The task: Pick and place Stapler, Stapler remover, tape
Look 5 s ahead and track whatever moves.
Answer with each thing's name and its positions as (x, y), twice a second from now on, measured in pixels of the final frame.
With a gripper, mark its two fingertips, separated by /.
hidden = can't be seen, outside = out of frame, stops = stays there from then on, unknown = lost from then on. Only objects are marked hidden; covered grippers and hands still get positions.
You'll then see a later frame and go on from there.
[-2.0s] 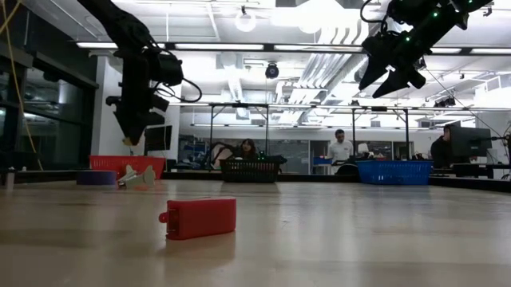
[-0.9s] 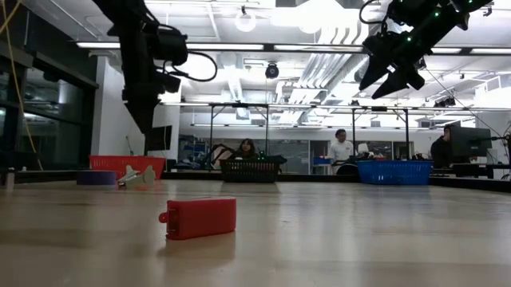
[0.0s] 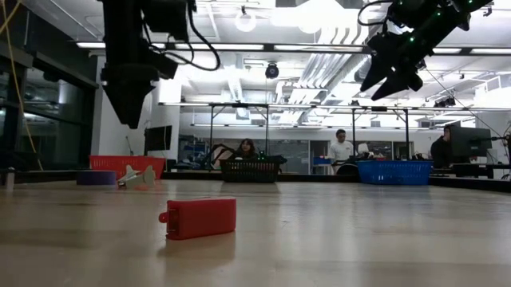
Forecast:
grey-white staple remover: (137, 177) (137, 177) (137, 177) (137, 177) (137, 177) (137, 177) (138, 177) (145, 175) (231, 122) (283, 79) (295, 62)
robot's left gripper: (127, 122)/(134, 128) (115, 134)/(133, 142) (94, 185)/(117, 192) (93, 194)/(121, 201) (99, 192)/(127, 199) (109, 194)/(130, 200) (116, 197)/(123, 198) (138, 185)/(144, 187) (233, 136)/(237, 136) (280, 85)/(283, 84) (291, 70)/(293, 69)
robot's right gripper: (361, 92)/(372, 100) (363, 92)/(372, 101) (363, 92)/(371, 100) (363, 92)/(371, 100) (363, 92)/(371, 100) (363, 92)/(371, 100) (364, 93)/(371, 100) (363, 85)/(366, 96) (357, 61)/(349, 73) (346, 57)/(337, 64) (321, 45)/(314, 51)

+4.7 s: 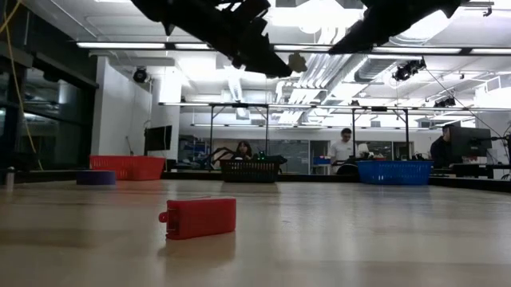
grey-white staple remover: (294, 64) (296, 61) (298, 59) (298, 59) (303, 72) (311, 94) (357, 132) (389, 134) (395, 149) (398, 154) hidden
robot's left gripper: (288, 75)/(290, 74) (291, 70)/(293, 69) (290, 72)/(292, 71) (290, 72)/(292, 71) (289, 72)/(293, 70) (277, 89)/(282, 89) (271, 94)/(277, 95) (252, 115)/(254, 118) (231, 130)/(227, 135) (223, 134)/(216, 140) (224, 135)/(216, 140)
robot's right gripper: (336, 49)/(329, 55) (312, 48)/(304, 54) (301, 58)/(295, 61) (300, 59)/(297, 60) (301, 61)/(299, 63) (314, 89)/(313, 89) (357, 124)/(360, 123) (386, 129)/(391, 128) (391, 144)/(397, 144) (390, 148)/(403, 147) (385, 149)/(406, 147)

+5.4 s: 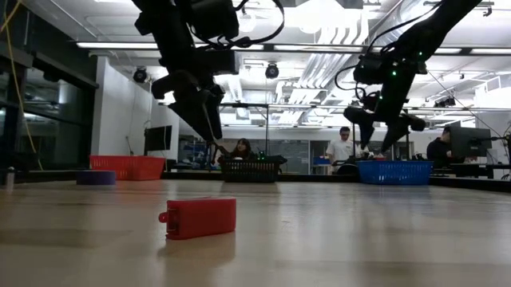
robot's left gripper: (220, 138)/(211, 141) (214, 140)/(207, 132) (199, 136)/(198, 123) (167, 118)/(159, 97) (179, 107)/(173, 80) (213, 145)/(223, 112) (206, 163)/(212, 123) (202, 188)/(203, 159) (210, 206)/(212, 184) (212, 238)/(213, 261) (173, 249)/(181, 269)
robot's right gripper: (364, 149)/(383, 151) (345, 134)/(360, 137) (342, 109)/(353, 112) (345, 102)/(355, 106) (350, 103)/(359, 106) (355, 102)/(361, 105) stops

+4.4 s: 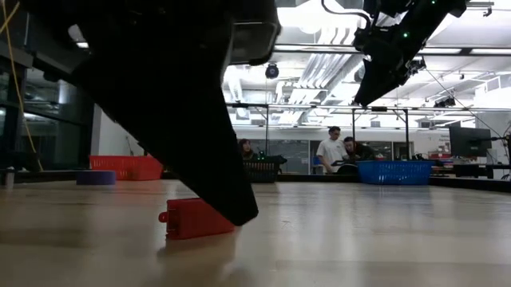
small red stapler: (200, 218) (200, 218) (200, 218) (199, 216) (190, 211) (187, 209) (169, 182) (162, 154) (160, 143) hidden hidden
robot's left gripper: (223, 235)/(229, 249) (179, 245)/(184, 267) (146, 258)/(147, 277) (149, 257)/(151, 271) (151, 253)/(150, 263) (165, 241)/(166, 245) (182, 172)/(186, 174) (173, 154)/(176, 157) (162, 143)/(164, 146) (143, 142)/(143, 145) (132, 155)/(133, 157)
robot's right gripper: (357, 103)/(363, 106) (357, 104)/(363, 106) (358, 104)/(363, 106) (358, 104)/(363, 106) (357, 104)/(363, 106) (358, 104)/(363, 106) (358, 103)/(362, 106) (358, 102)/(361, 106) (352, 98)/(355, 102) (349, 96)/(353, 101) (348, 96)/(355, 101)

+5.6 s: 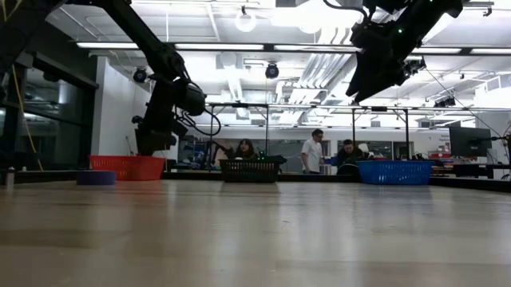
yellow tape roll: hidden hidden hidden hidden hidden hidden hidden hidden hidden (149, 170) (198, 145)
robot's left gripper: (140, 158)/(142, 161) (138, 155)/(142, 161) (153, 137)/(154, 140) (146, 140)/(142, 140) (104, 135)/(91, 127) (24, 134)/(8, 123) outside outside outside (96, 180)/(100, 180) (193, 149)/(195, 148)
robot's right gripper: (347, 96)/(356, 102) (348, 97)/(356, 102) (348, 97)/(356, 102) (355, 102)/(362, 105) (357, 103)/(363, 106) stops

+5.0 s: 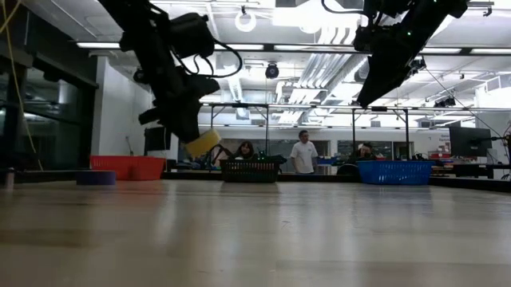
yellow tape roll: (203, 143) (211, 120) (216, 113) (232, 124) (236, 138) (236, 148) (236, 156) (237, 161) hidden hidden hidden
robot's left gripper: (194, 147)/(196, 147) (205, 122)/(206, 122) (212, 114)/(213, 114) (230, 123)/(230, 124) (236, 137)/(236, 138) (240, 150)/(240, 150) (237, 155)/(236, 156) (237, 160)/(236, 162) (239, 148)/(237, 152) (215, 139)/(213, 139) (197, 126)/(194, 125)

